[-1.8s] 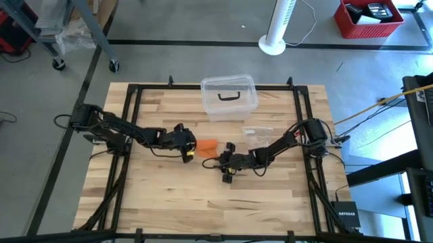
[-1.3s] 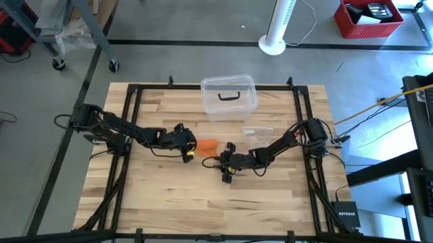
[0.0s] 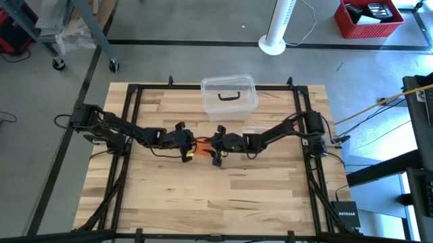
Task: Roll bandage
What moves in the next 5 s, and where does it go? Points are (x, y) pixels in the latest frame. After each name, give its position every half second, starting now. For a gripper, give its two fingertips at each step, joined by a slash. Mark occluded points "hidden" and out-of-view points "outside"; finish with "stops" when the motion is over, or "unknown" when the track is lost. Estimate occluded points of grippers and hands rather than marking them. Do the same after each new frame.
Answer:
orange bandage: (206, 148) (206, 148) (206, 149) (206, 150) (206, 152) (206, 154) (205, 156) stops
robot's left gripper: (197, 140)/(197, 143) (194, 139)/(195, 142) (202, 137)/(203, 140) (203, 144)/(203, 146) (201, 155)/(202, 158) (205, 153)/(205, 156) (201, 155)/(202, 158) (200, 164)/(200, 167) (197, 157)/(197, 160) (202, 146)/(203, 151) (202, 144)/(204, 151)
robot's right gripper: (203, 149)/(204, 140) (207, 147)/(208, 139) (206, 147)/(208, 139) (205, 149)/(207, 140) (208, 152)/(211, 143) (208, 156)/(209, 148) (206, 157)/(208, 148) (206, 157)/(208, 148) (209, 156)/(210, 147) (244, 144)/(246, 135) (254, 142)/(258, 136)

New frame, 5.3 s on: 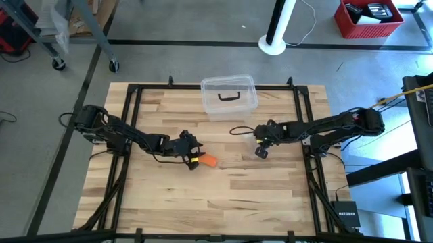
clear plastic zip bag: (258, 138) (254, 140) (252, 141) (248, 146) (241, 160) (233, 173) (230, 177) (231, 176) stops
robot's left gripper: (203, 146)/(205, 153) (208, 145)/(210, 152) (207, 146)/(209, 153) (207, 148)/(209, 154) (210, 148)/(212, 155) (213, 154)/(213, 162) (214, 159)/(213, 167) (218, 162)/(216, 171) (218, 162)/(217, 169) (218, 161)/(217, 167) (216, 158)/(215, 164)
robot's right gripper: (256, 140)/(257, 140) (236, 149)/(236, 148) (243, 149)/(246, 139) (244, 146)/(245, 142) (226, 159)/(226, 159) (225, 183)/(225, 183) (229, 185)/(229, 185) (230, 183)/(230, 183) stops

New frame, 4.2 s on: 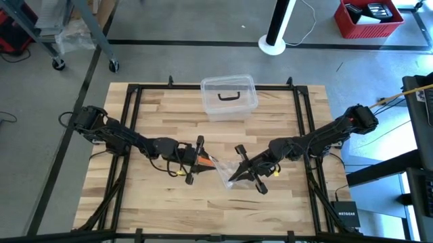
clear plastic zip bag: (231, 174) (230, 173) (230, 173) (229, 173) (227, 169) (225, 165) (224, 162) (223, 161) (222, 161) stops
robot's left gripper: (218, 162)/(217, 169) (218, 159)/(217, 164) (216, 157)/(215, 163) (216, 158)/(215, 164) (216, 161)/(215, 165) (212, 157)/(212, 157) (207, 157)/(207, 157) stops
robot's right gripper: (229, 181)/(229, 181) (230, 181)/(230, 181) (230, 181)/(230, 181) (229, 181)/(229, 181) (224, 170)/(224, 170) (226, 169)/(226, 169) (234, 161)/(234, 153) (239, 156)/(239, 146) (221, 153)/(221, 141) (221, 163)/(221, 153) (215, 159)/(215, 149)

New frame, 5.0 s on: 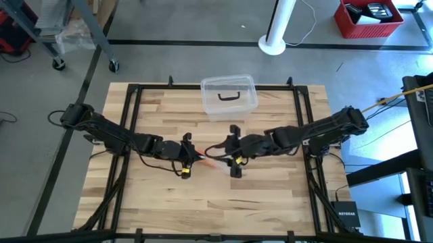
clear plastic zip bag: (219, 162) (218, 159) (217, 156) (216, 153) (215, 153) (214, 155) (213, 155) (212, 154) (210, 153) stops
robot's left gripper: (205, 158)/(205, 158) (205, 158)/(205, 158) (205, 157)/(205, 158) (201, 147)/(201, 153) (205, 147)/(205, 156) (209, 151)/(208, 160) stops
robot's right gripper: (215, 159)/(215, 149) (219, 167)/(219, 157) (222, 158)/(222, 157) (225, 158)/(225, 158) (223, 154)/(223, 154) (221, 156)/(221, 155) (221, 156)/(221, 156) (222, 157)/(222, 155) (206, 152)/(207, 144) (204, 153)/(204, 148) (206, 153)/(206, 150)

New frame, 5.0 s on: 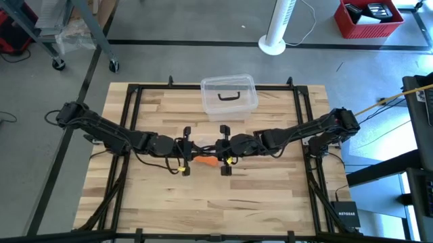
robot's right gripper: (206, 153)/(206, 150) (210, 153)/(210, 152) (211, 157)/(211, 156) (211, 157)/(211, 156) (211, 157)/(211, 156) (211, 156)/(211, 155) (211, 159)/(211, 158) (218, 163)/(218, 162) (223, 165)/(223, 160) (215, 170)/(214, 159) (211, 169)/(211, 158)

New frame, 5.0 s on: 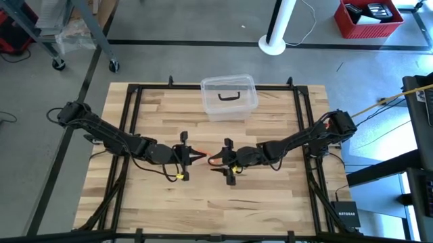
clear plastic zip bag: (205, 159) (205, 159) (205, 159) (205, 159) (203, 159) (199, 159) (196, 159) stops
robot's left gripper: (206, 155)/(206, 155) (206, 155)/(206, 155) (206, 155)/(206, 155) (206, 155)/(206, 155) (206, 155)/(206, 155) (205, 163)/(205, 163) (201, 171)/(201, 171) (204, 168)/(204, 168) stops
robot's right gripper: (211, 169)/(211, 158) (209, 168)/(209, 157) (207, 165)/(208, 154) (206, 170)/(206, 159) (202, 170)/(202, 162) (208, 166)/(208, 164) (210, 167)/(210, 158) (206, 170)/(206, 160) (211, 172)/(210, 165) (216, 172)/(216, 164) (205, 175)/(205, 165)

